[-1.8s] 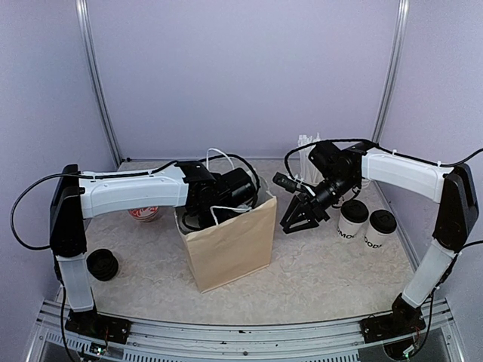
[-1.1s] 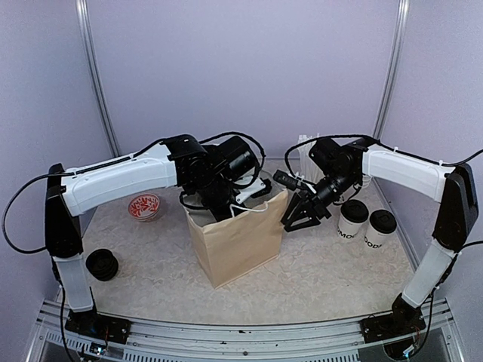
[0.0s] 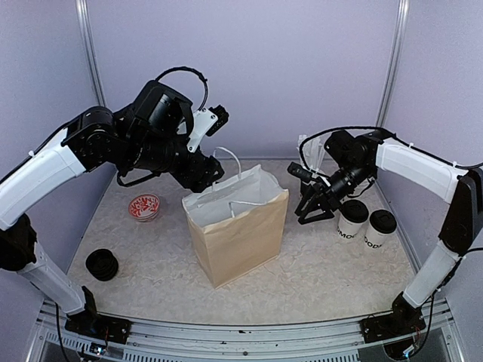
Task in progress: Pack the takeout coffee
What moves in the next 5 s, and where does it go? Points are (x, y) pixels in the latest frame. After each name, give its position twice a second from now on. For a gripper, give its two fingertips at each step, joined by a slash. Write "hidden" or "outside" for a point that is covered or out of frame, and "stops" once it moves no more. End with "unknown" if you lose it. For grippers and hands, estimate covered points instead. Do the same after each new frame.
brown paper bag: (236, 226) (236, 226) (242, 227) (256, 244) (256, 266) (252, 270) (244, 240) (242, 235) (244, 239) stops
brown cardboard cup carrier: hidden hidden hidden (246, 256) (247, 268) (248, 278) hidden hidden hidden hidden hidden
robot's left gripper: (200, 155)/(222, 174) (200, 170)/(214, 181) (236, 171)/(236, 171) (264, 212)/(264, 212) (273, 255)/(273, 255) (262, 235)/(263, 235) (245, 196)/(245, 197) (244, 173)/(248, 180) (239, 168)/(249, 187) (225, 163)/(242, 195) (223, 169)/(239, 200)
robot's right gripper: (301, 221)/(298, 214) (303, 217)/(301, 209) (308, 211)/(306, 204) (311, 206)/(310, 200) (312, 210)/(310, 204) (319, 210)/(319, 196) (342, 196)/(345, 178) (354, 205)/(355, 188) (354, 210)/(355, 193) (356, 216)/(359, 198) (354, 215)/(357, 200)

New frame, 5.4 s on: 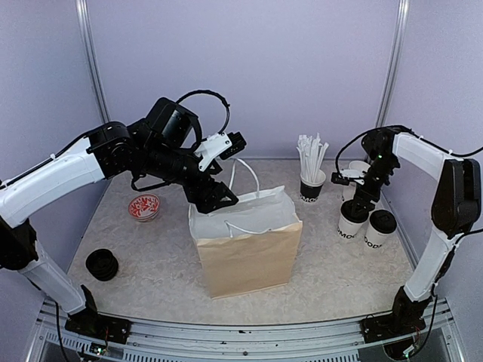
brown paper bag: (245, 241) (245, 241) (245, 241) (245, 241) (244, 241) (245, 239) (248, 236) (249, 234) (252, 229) stops
white coffee cup with black lid: (352, 219) (354, 221) (344, 200) (314, 159) (287, 167) (269, 192) (257, 198) (259, 204) (262, 198) (265, 193) (267, 189)
robot's left gripper: (221, 173)/(236, 202) (219, 174)/(235, 203) (216, 174)/(232, 203) (214, 178)/(228, 201) (221, 186)/(230, 199) (227, 193)/(229, 195) (228, 193)/(229, 195) (234, 186)/(235, 187) (238, 187)/(238, 188) stops
robot's right gripper: (354, 215)/(358, 201) (355, 221)/(360, 205) (350, 209)/(353, 194) (338, 142)/(336, 120) (314, 175)/(300, 144) (289, 191)/(277, 162) (270, 205)/(259, 176) (273, 216)/(261, 185) (273, 203)/(264, 174) (277, 194)/(269, 166) (278, 189)/(270, 161)

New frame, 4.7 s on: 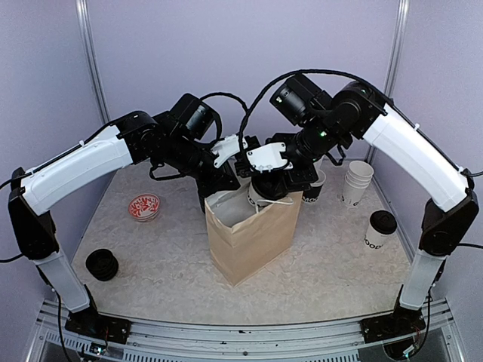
brown paper bag: (251, 229) (252, 226) (254, 226) (257, 228) (258, 230) (266, 243) (271, 250) (274, 253) (275, 255) stops
white coffee cup with black lid: (266, 192) (268, 187) (270, 190) (272, 196) (277, 204) (293, 231) (291, 243) stops
robot's left gripper: (238, 186)/(238, 187) (238, 187)/(239, 188) (238, 180)/(238, 181) (242, 183)/(242, 184) (240, 171)/(246, 187) (216, 131)/(237, 160) (227, 176)/(244, 191) (237, 192)/(252, 206) (243, 203)/(257, 217) (247, 208)/(260, 223) (250, 213)/(262, 226)
robot's right gripper: (277, 193)/(268, 164) (279, 187)/(271, 160) (280, 210)/(269, 182) (283, 200)/(274, 172) (287, 212)/(277, 186) (303, 235)/(292, 209) (306, 245)/(294, 217) (304, 254)/(293, 226) (304, 254)/(295, 227) (305, 255)/(297, 228) (301, 252)/(293, 226)

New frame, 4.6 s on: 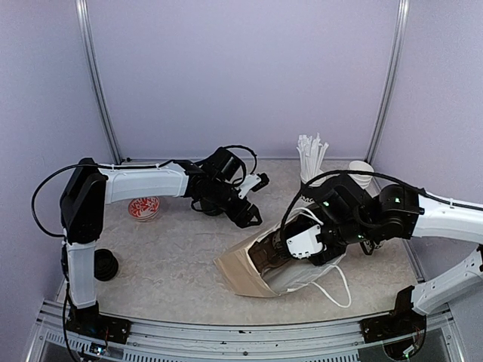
brown cardboard cup carrier: (272, 250) (272, 249) (272, 248) (272, 247) (275, 250) (273, 249) (273, 250) (273, 251) (276, 257) (274, 257) (267, 259)
white coffee cup with black lid: (291, 244) (289, 243) (287, 241) (285, 240) (284, 248) (285, 245) (282, 245) (283, 247) (288, 255) (287, 255) hidden
robot's left gripper: (247, 210)/(260, 224) (250, 213)/(262, 226) (253, 215)/(264, 228) (253, 216)/(264, 228) (254, 216)/(264, 228) (255, 220)/(264, 231) (255, 221)/(264, 231) (256, 221)/(265, 231) (246, 215)/(255, 223) (248, 216)/(257, 225) (241, 216)/(251, 225)
robot's right gripper: (304, 253)/(296, 226) (301, 253)/(293, 226) (298, 250)/(290, 224) (298, 250)/(290, 224) (300, 254)/(291, 229) (298, 251)/(290, 226) (296, 254)/(288, 228) (296, 255)/(287, 230) (301, 263)/(290, 238) (300, 262)/(290, 238) (293, 260)/(281, 236)

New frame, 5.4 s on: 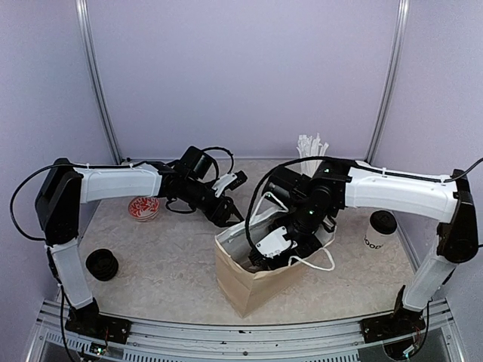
brown paper bag: (270, 262) (268, 261) (270, 263) (272, 258) (274, 247) (277, 240) (267, 231) (256, 211) (259, 206) stops
robot's left gripper: (234, 213)/(243, 224) (232, 210)/(242, 220) (224, 190)/(235, 203) (228, 179)/(234, 195) (248, 189)/(254, 204) (260, 192)/(261, 195) (249, 183)/(249, 184) (248, 170)/(248, 171) (251, 154)/(259, 164) (229, 128)/(251, 146) (225, 116)/(248, 133)
robot's right gripper: (292, 269)/(277, 247) (291, 271)/(278, 250) (294, 276)/(280, 253) (290, 267)/(275, 239) (291, 260)/(276, 233) (285, 250)/(271, 221) (278, 218)/(264, 185) (305, 177)/(299, 146) (359, 214)/(364, 194) (384, 227)/(394, 209) (383, 228)/(392, 213)

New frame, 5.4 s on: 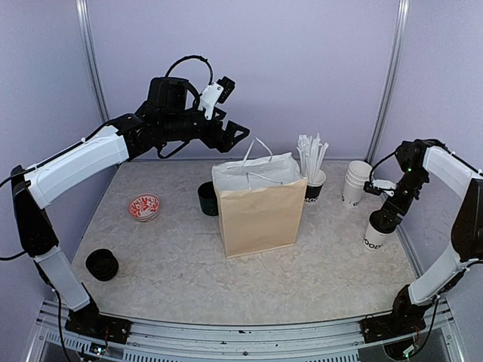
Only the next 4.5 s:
white coffee cup with black lid: (379, 230) (379, 230) (379, 230) (359, 237) (313, 252) (264, 275) (239, 285) stops
robot's left gripper: (226, 116)/(248, 133) (227, 118)/(249, 134) (227, 117)/(249, 134) (225, 121)/(247, 137) (203, 131)/(230, 142) (162, 129)/(194, 136) (155, 151)/(183, 162) (191, 205)/(210, 231) (222, 251)/(234, 286) (231, 254)/(240, 288)
robot's right gripper: (382, 227)/(391, 212) (381, 223)/(390, 209) (381, 226)/(390, 211) (378, 230)/(385, 217) (335, 240)/(330, 220) (266, 278)/(250, 256) (253, 290)/(232, 261) (273, 253)/(249, 217) (325, 207)/(311, 160) (330, 206)/(322, 162)

